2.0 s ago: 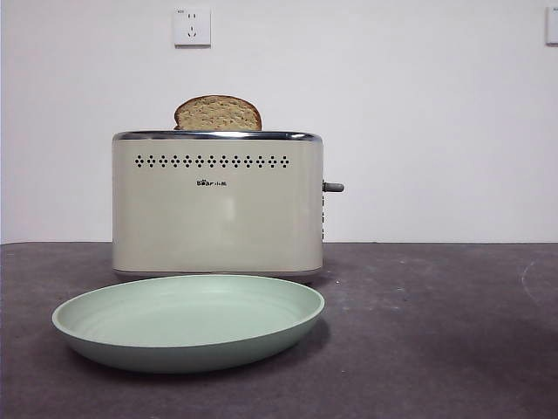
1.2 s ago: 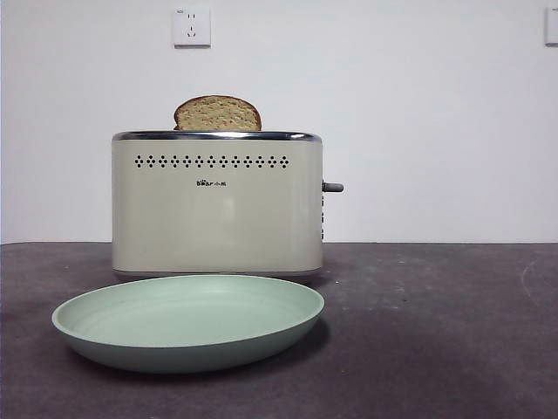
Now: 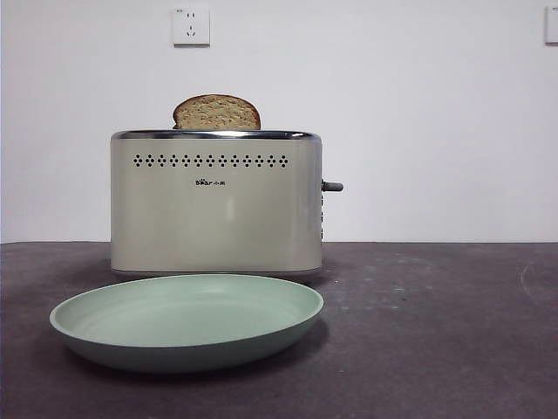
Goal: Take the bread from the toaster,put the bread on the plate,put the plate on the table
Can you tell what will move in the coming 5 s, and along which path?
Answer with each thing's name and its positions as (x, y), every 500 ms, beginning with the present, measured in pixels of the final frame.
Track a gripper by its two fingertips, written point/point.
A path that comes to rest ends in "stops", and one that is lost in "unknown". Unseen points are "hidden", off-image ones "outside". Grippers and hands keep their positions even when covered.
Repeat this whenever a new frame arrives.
slice of bread: (218, 143) (218, 143) (218, 143) (219, 137) (222, 82) (220, 2) hidden hidden hidden hidden hidden
pale green plate: (188, 321) (188, 321) (188, 321) (188, 321) (189, 321) (193, 321) (198, 321) (201, 320) (201, 320) (202, 319) (214, 296)
left gripper: outside (206, 20)/(184, 34) (225, 93)/(209, 97) (227, 121)/(222, 118) (227, 77)/(221, 75) outside outside outside outside outside outside
right gripper: outside outside outside outside outside (423, 29)/(460, 78) (377, 156)/(418, 192) (337, 229)/(380, 257) (311, 267)/(354, 292) (305, 297)/(330, 308) (320, 275)/(327, 276)

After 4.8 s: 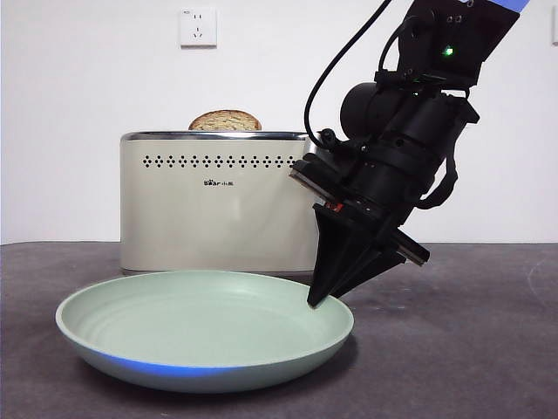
slice of bread: hidden hidden (237, 33) (286, 140) (296, 169) (362, 191) (384, 306) (381, 313) stops
pale green plate: (205, 330) (231, 237) (260, 169) (287, 186) (291, 181) (361, 197) (385, 310) (384, 320) stops
left gripper: outside outside outside (263, 93)/(244, 106) (312, 29)/(257, 101) outside outside outside outside outside outside
right gripper: (312, 306)/(319, 307) (334, 221)/(341, 224) (359, 158)/(366, 160) (378, 158)/(385, 160) (383, 158)/(390, 160) (442, 173)/(450, 175) (463, 281)/(473, 281) (448, 235)/(492, 250) (450, 73)/(500, 82) outside outside

